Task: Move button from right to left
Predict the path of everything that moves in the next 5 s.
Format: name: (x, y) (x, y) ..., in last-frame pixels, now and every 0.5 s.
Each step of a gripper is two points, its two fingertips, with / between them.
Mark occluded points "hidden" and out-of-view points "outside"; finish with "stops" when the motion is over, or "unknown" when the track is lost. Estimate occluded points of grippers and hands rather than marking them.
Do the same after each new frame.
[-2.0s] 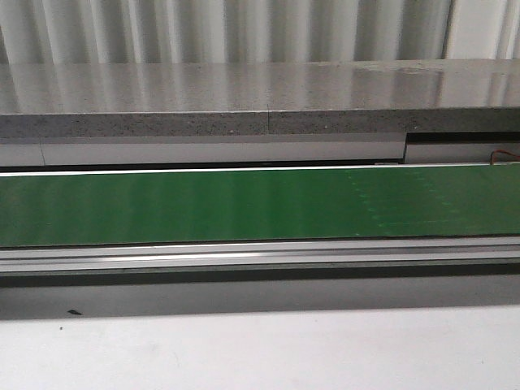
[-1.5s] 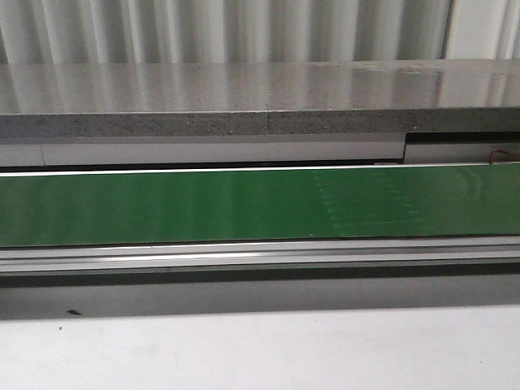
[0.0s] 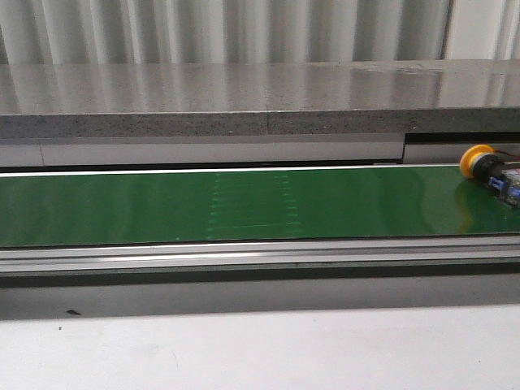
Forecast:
yellow-capped push button switch: (502, 176) (466, 177) (429, 179) (393, 180) (357, 180) (320, 181) (283, 182) (246, 183) (209, 184) (174, 185) (154, 161)
robot's left gripper: outside outside outside outside outside outside (11, 187)/(94, 152) (145, 197)/(224, 172) (161, 221)/(238, 209) (153, 221)/(203, 217) (150, 197)/(186, 195)

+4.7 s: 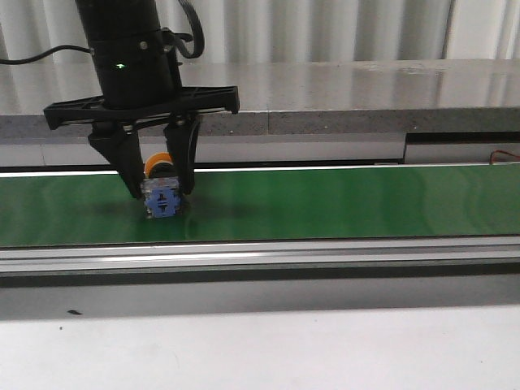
yellow-capped push button switch: (162, 186) (149, 144) hidden hidden hidden hidden hidden hidden hidden hidden hidden
robot's left gripper: (152, 222)/(190, 220) (133, 173)/(167, 170) (3, 120)/(34, 119) outside outside outside outside outside outside outside outside

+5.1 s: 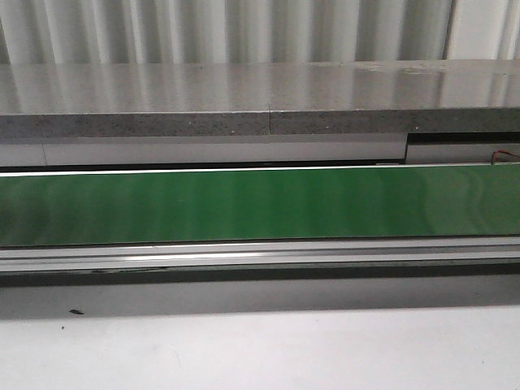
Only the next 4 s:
robot's left gripper: (2, 16)/(2, 16) outside outside stops

